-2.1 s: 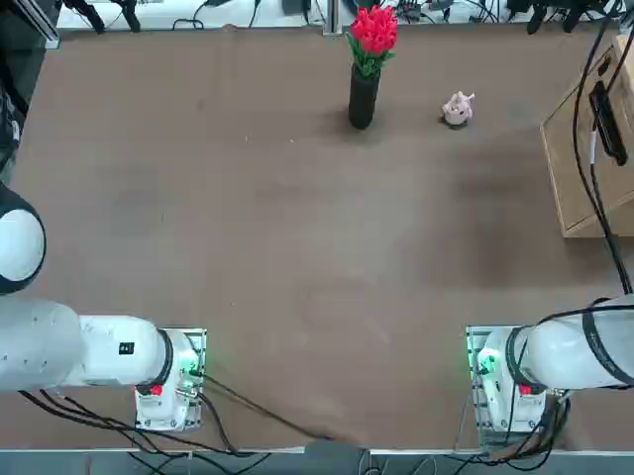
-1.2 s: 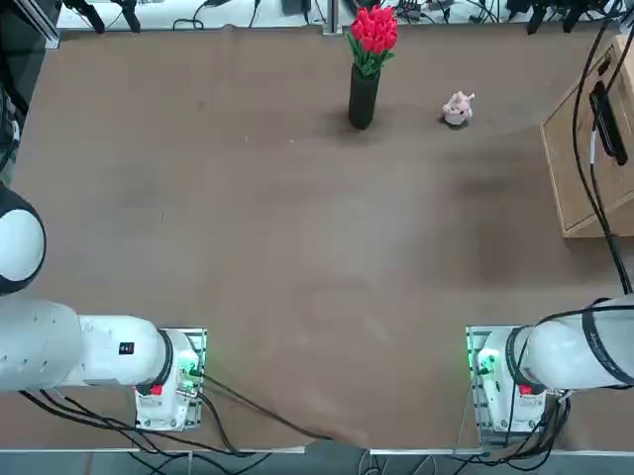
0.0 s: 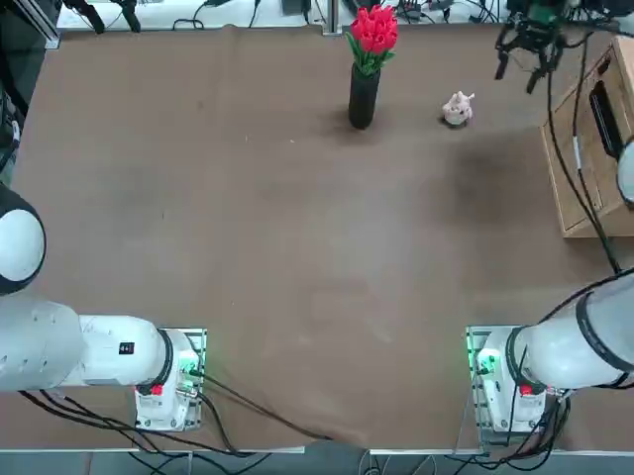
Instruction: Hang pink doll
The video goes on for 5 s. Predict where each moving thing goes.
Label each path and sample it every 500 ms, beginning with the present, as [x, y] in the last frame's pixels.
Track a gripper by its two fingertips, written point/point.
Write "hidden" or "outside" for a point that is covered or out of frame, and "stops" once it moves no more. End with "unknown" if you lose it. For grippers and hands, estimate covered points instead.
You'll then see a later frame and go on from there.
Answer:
pink plush doll: [458, 109] [458, 109] [458, 109] [458, 109] [458, 109] [458, 109] [459, 111] [462, 112] [494, 85] [542, 67] [561, 69]
right gripper: [498, 78]/[529, 92] [464, 81]/[480, 102] [451, 89]/[459, 113] [451, 96]/[457, 119] [451, 99]/[455, 120] [451, 102]/[453, 121] [453, 107]/[454, 118] [455, 106]/[455, 118] [484, 78]/[483, 88] [528, 63]/[529, 73] [547, 64]/[551, 74]

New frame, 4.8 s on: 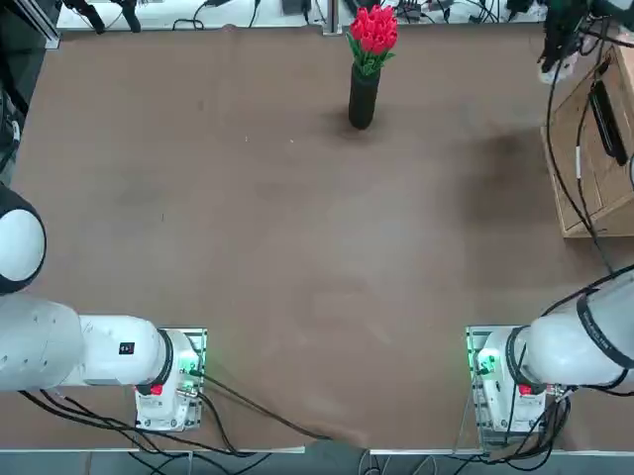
pink plush doll: [557, 66] [565, 72] [567, 74] [567, 77] [569, 81] [568, 82] [569, 83] stops
right gripper: [542, 61]/[545, 71] [553, 66]/[558, 76] [554, 68]/[559, 79] [555, 71]/[560, 82] [557, 75]/[563, 86] [555, 77]/[562, 87] [557, 77]/[564, 87] [558, 79]/[565, 89] [556, 81]/[563, 91] [555, 70]/[570, 92] [551, 52]/[572, 79]

